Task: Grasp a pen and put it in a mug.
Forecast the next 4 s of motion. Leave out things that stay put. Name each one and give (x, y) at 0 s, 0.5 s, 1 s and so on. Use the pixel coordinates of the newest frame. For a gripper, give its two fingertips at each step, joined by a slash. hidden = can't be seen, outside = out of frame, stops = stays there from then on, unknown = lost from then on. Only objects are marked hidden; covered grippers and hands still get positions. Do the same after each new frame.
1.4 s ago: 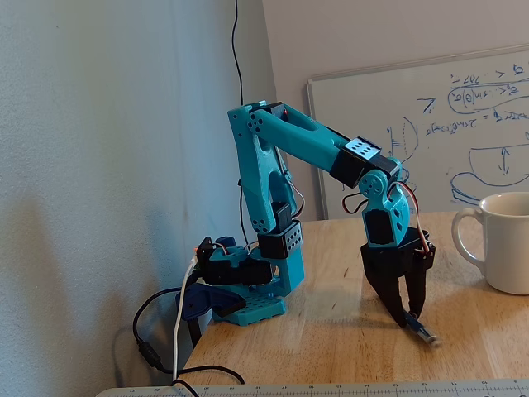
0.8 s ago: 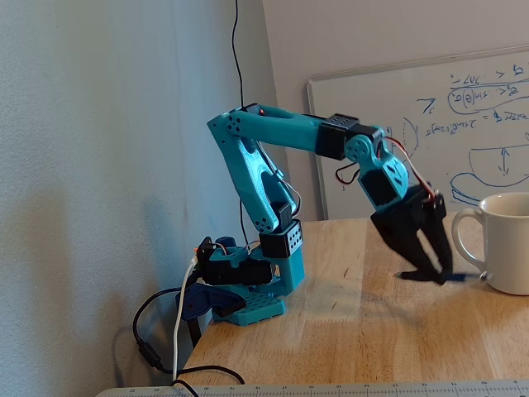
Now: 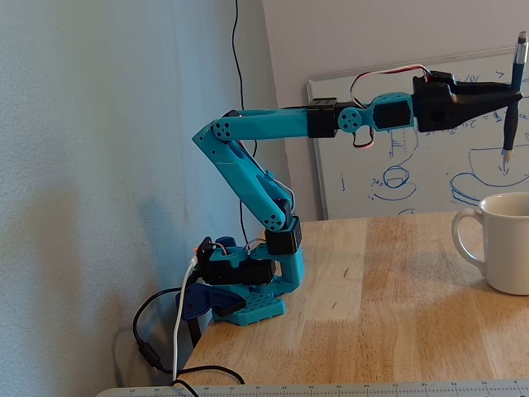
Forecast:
dark blue pen: (514, 98) (523, 146) (527, 182) (524, 215) (523, 222) stops
black robot gripper: (522, 97)/(512, 87) (527, 145)/(525, 139) (527, 171)/(527, 168) (525, 141)/(517, 135) (476, 152)/(473, 145) (417, 176)/(420, 169) (366, 238)/(372, 233) (357, 270)/(364, 266) (362, 283)/(368, 278)

